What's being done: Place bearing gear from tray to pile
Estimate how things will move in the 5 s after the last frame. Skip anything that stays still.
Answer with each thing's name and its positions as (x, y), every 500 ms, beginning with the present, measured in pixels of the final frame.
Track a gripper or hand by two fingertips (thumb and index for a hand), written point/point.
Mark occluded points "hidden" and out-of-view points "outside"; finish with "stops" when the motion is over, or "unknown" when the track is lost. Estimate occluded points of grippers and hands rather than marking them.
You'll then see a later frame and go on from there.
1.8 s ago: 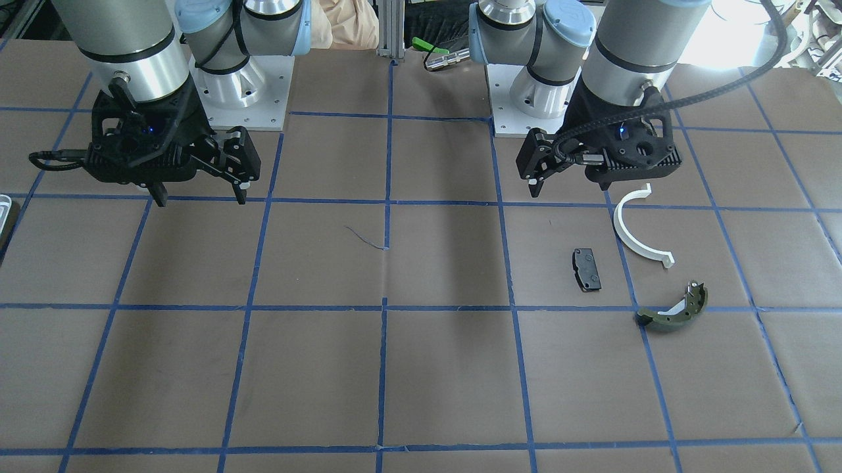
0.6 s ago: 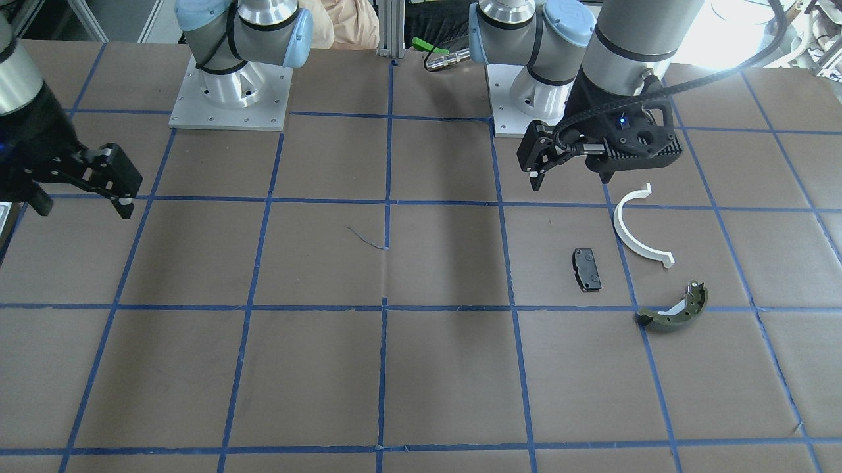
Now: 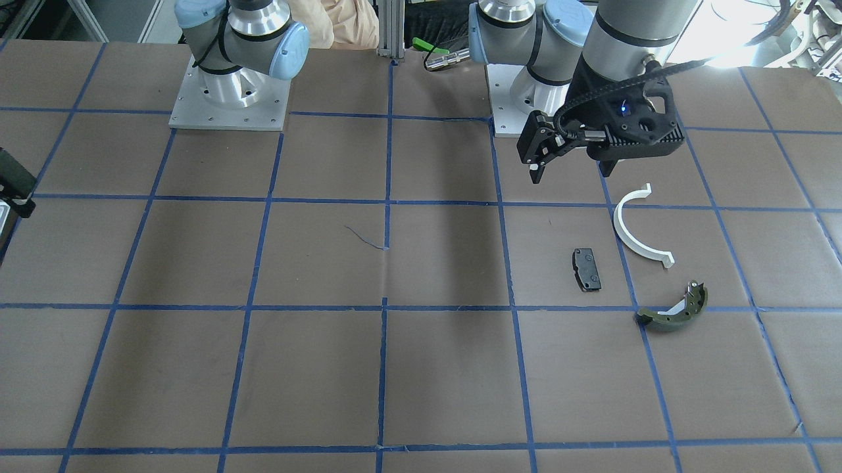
robot's left gripper: (600, 173)/(536, 179) (599, 171)/(536, 176) (599, 171)/(535, 176) (599, 170)/(536, 175) (597, 172)/(533, 175) (595, 178)/(531, 178) (591, 174)/(528, 174) (594, 166)/(531, 166) (597, 156)/(534, 155) (596, 162)/(532, 158) (597, 171)/(533, 166)
robot's right gripper: outside outside outside outside outside outside outside outside outside (67, 239)/(54, 236) (238, 249)/(226, 247)

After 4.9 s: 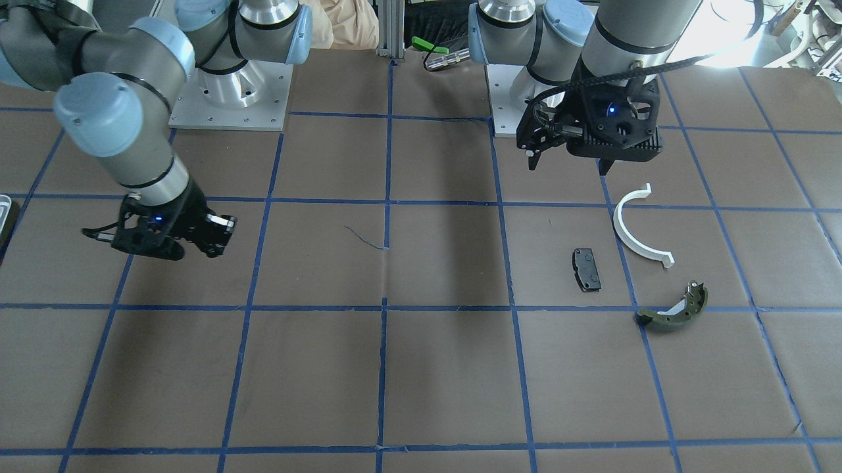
robot's left gripper: (597, 171)/(533, 166) (594, 170)/(531, 165) (593, 173)/(530, 168) (592, 176)/(530, 171) (575, 197)/(515, 192) (494, 226)/(444, 223) (456, 244)/(412, 239) (443, 256)/(400, 250) (440, 261)/(400, 256) (426, 261)/(412, 259) (435, 264)/(420, 262)
robot's right gripper: (220, 250)/(208, 248) (339, 248)/(327, 246) (406, 242)/(395, 240) (424, 250)/(388, 247) (343, 285)/(293, 285) (221, 282)/(163, 290) (82, 267)/(19, 272) outside outside outside outside

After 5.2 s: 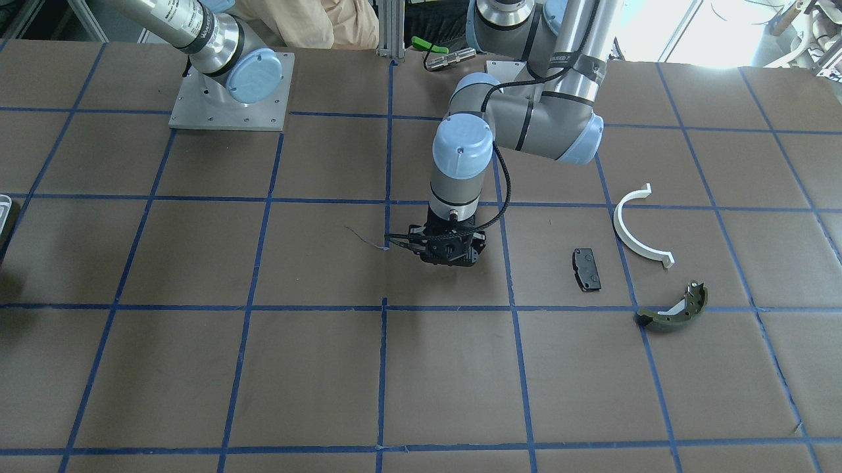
robot's left gripper: (451, 264)/(436, 263) (538, 265)/(523, 265) (609, 268)/(594, 267) (626, 266)/(612, 264) (619, 265)/(605, 262) (620, 266)/(601, 263) (636, 273)/(594, 266) (638, 269)/(592, 260) (622, 246)/(570, 238) (606, 194)/(547, 188) (578, 162)/(518, 157)
robot's right gripper: outside outside outside outside outside (136, 268)/(120, 268) (291, 254)/(277, 252) (369, 256)/(357, 254) (396, 252)/(383, 250) (410, 257)/(368, 252) (344, 266)/(293, 258)

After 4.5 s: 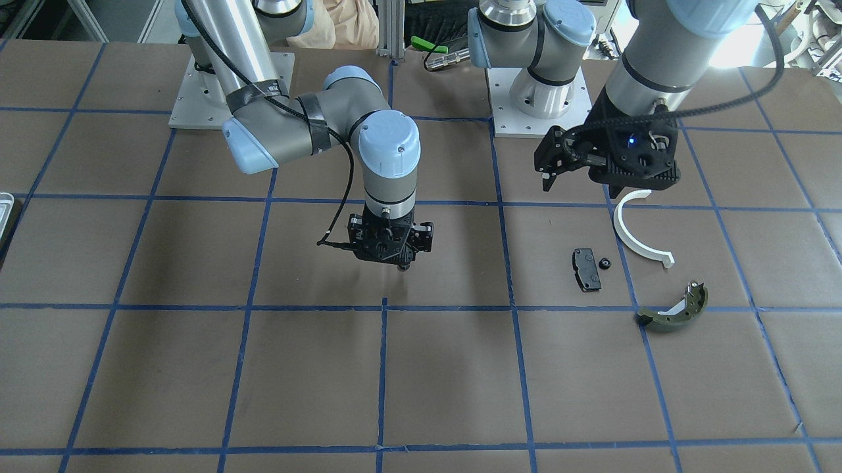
human hand: outside outside (443, 35)/(454, 45) (447, 35)/(457, 45) (454, 35)/(462, 45) (460, 35)/(467, 46) (458, 35)/(465, 46) (453, 35)/(462, 46) (450, 35)/(459, 46) outside outside
robot's left gripper: (604, 192)/(545, 185) (577, 161)/(517, 156) (554, 181)/(496, 176) (481, 223)/(428, 218) (436, 251)/(390, 247) (433, 257)/(391, 254) (427, 264)/(388, 262) (421, 268)/(386, 266) (412, 270)/(393, 269) (412, 269)/(401, 268) (461, 268)/(449, 266)
robot's right gripper: (408, 258)/(365, 253) (338, 265)/(287, 257) (277, 227)/(214, 222) (245, 186)/(171, 188) (244, 145)/(171, 151) (233, 140)/(162, 144) (218, 140)/(148, 142) (217, 134)/(148, 135) (216, 134)/(147, 136) (216, 145)/(147, 150) (211, 165)/(140, 170)

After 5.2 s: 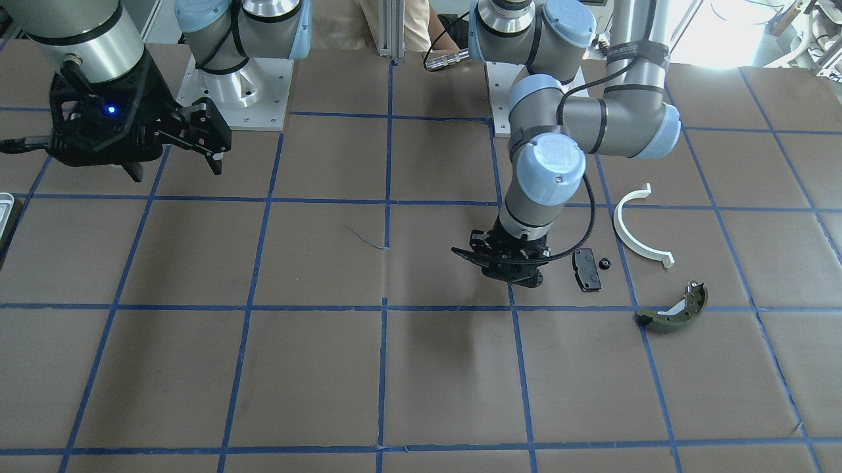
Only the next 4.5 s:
robot's left gripper: (502, 271)/(490, 268) (601, 285)/(589, 281) (623, 292)/(611, 288) (621, 294)/(609, 290) (627, 296)/(604, 289) (646, 296)/(605, 285) (636, 266)/(587, 258) (585, 194)/(521, 192) (571, 156)/(508, 157) (572, 153)/(509, 153)

